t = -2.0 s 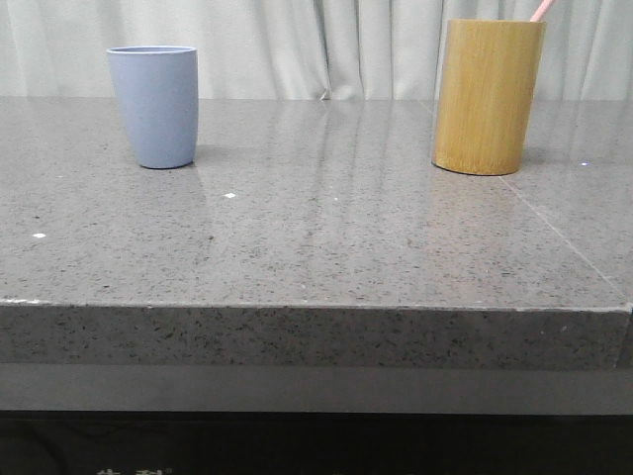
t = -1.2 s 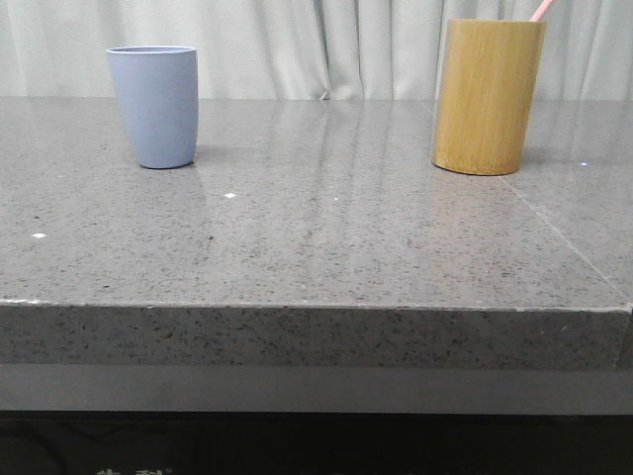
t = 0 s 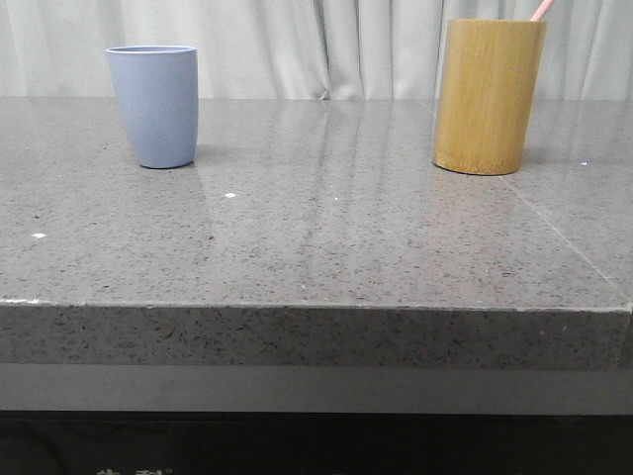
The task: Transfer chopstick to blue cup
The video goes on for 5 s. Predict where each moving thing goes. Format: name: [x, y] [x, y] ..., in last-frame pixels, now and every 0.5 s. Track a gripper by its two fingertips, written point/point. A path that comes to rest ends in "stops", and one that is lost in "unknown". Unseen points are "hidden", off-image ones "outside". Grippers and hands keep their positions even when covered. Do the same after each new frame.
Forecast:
blue cup: [154, 106] [154, 106] [154, 106] [154, 106] [154, 106] [154, 106] [174, 93] [273, 38] [355, 69] [348, 99] [348, 107]
black gripper: outside outside outside outside [70, 34]/[141, 35] [99, 73]/[138, 73] [113, 71]/[125, 71] outside [314, 31]/[327, 31] [309, 59]/[321, 59] [308, 68]/[322, 68]

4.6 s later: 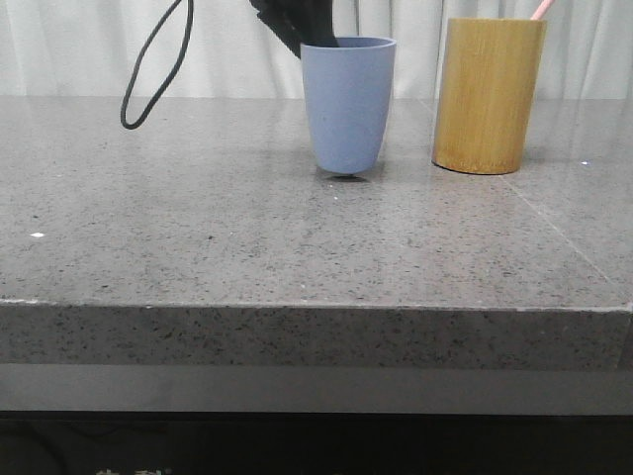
black gripper: [308, 64]/[320, 64] [308, 69]/[322, 69] [309, 74]/[324, 73] [300, 50]/[335, 51] outside outside outside outside outside outside outside

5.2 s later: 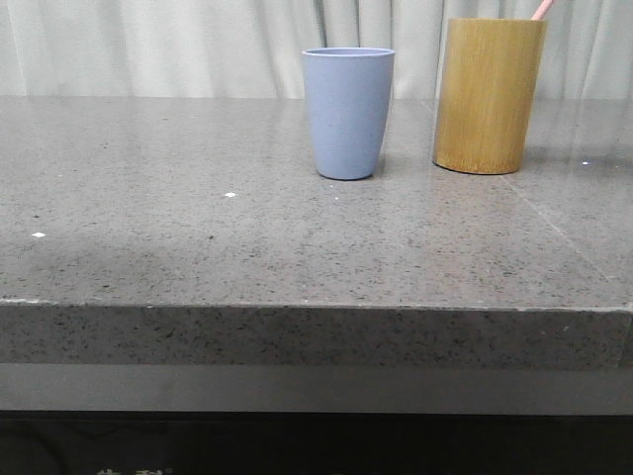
pink chopstick: [524, 38] hidden hidden [337, 5] [362, 15] [378, 37] [384, 45] stops

